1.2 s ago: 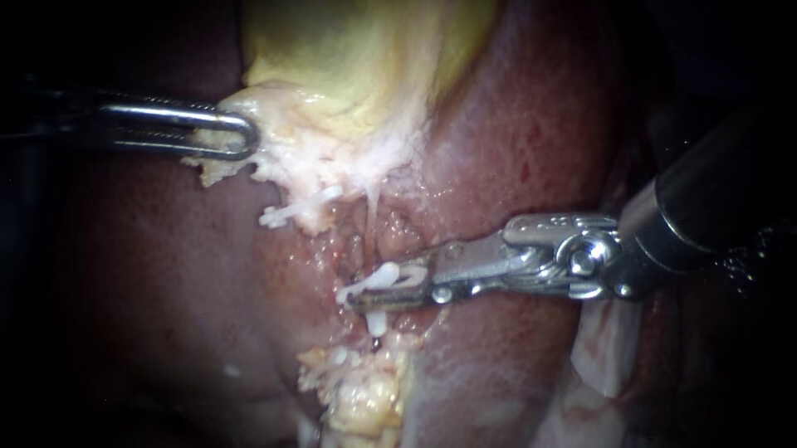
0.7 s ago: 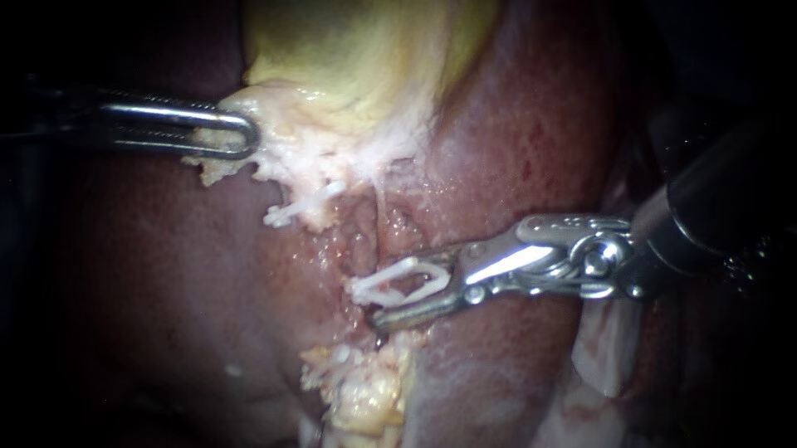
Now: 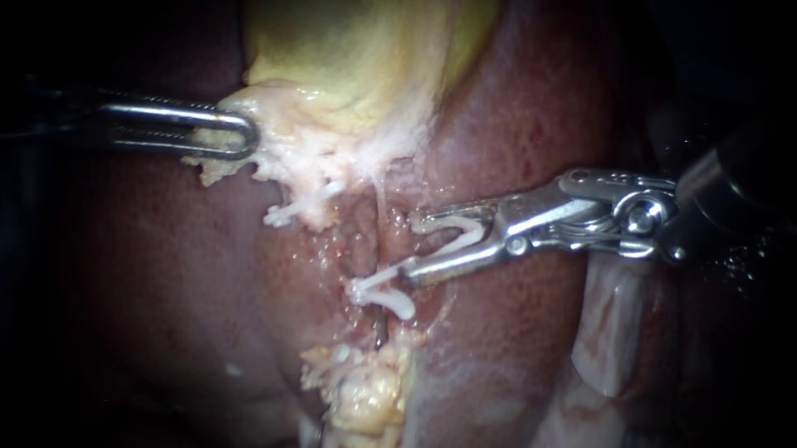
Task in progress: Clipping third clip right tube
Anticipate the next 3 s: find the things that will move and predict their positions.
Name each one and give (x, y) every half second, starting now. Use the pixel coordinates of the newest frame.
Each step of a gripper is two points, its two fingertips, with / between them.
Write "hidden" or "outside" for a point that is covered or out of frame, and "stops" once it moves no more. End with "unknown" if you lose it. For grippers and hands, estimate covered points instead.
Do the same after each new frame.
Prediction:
white surgical clip: (448, 240) (413, 229) (388, 226) (388, 227) (384, 231) (375, 230) (371, 228)
right gripper: (402, 274)/(412, 219) (371, 263)/(375, 210) (345, 258)/(347, 207) (343, 259)/(341, 210) (339, 263)/(334, 222) (329, 250)/(325, 228) (325, 241)/(321, 228)

